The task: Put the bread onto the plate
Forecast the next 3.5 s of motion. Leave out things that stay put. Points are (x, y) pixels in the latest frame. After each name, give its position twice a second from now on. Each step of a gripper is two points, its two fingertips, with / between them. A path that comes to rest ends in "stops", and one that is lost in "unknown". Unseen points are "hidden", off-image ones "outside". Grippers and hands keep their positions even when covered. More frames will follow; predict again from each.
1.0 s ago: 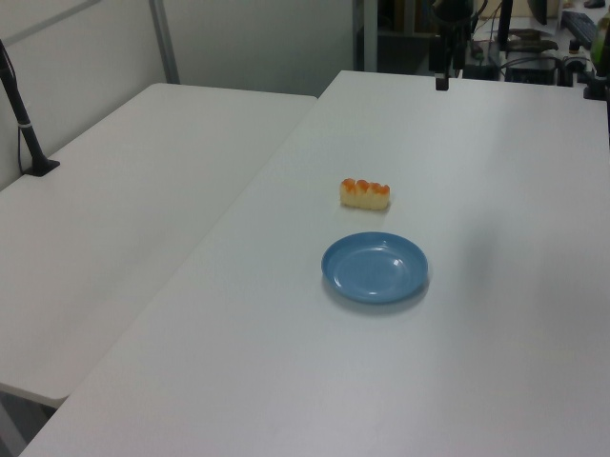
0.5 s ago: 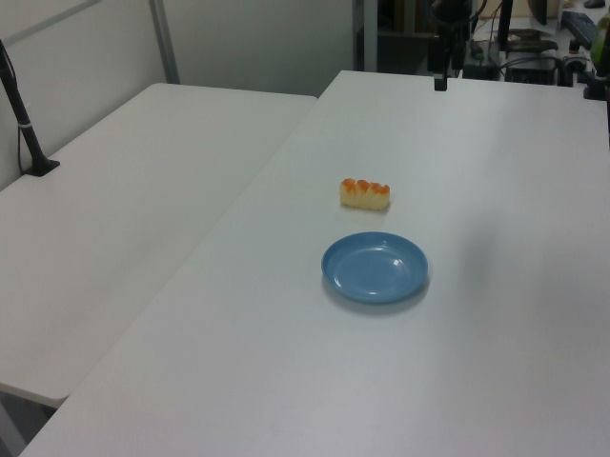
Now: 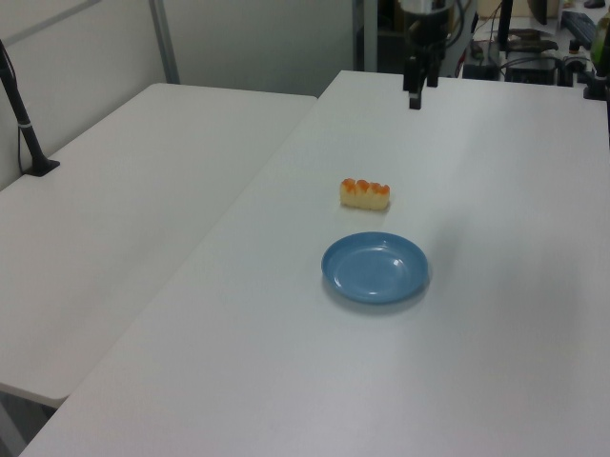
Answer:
bread loaf: (365, 194) (365, 194) (364, 193) (356, 179) (364, 170) (374, 249) (376, 270) (376, 270)
gripper: (431, 89)/(415, 109) (381, 141)/(365, 163) (370, 190)/(357, 212) (360, 177)/(355, 186) (366, 151)/(363, 162) (376, 239)/(374, 256) (379, 252)/(375, 285) (401, 146)/(385, 173)

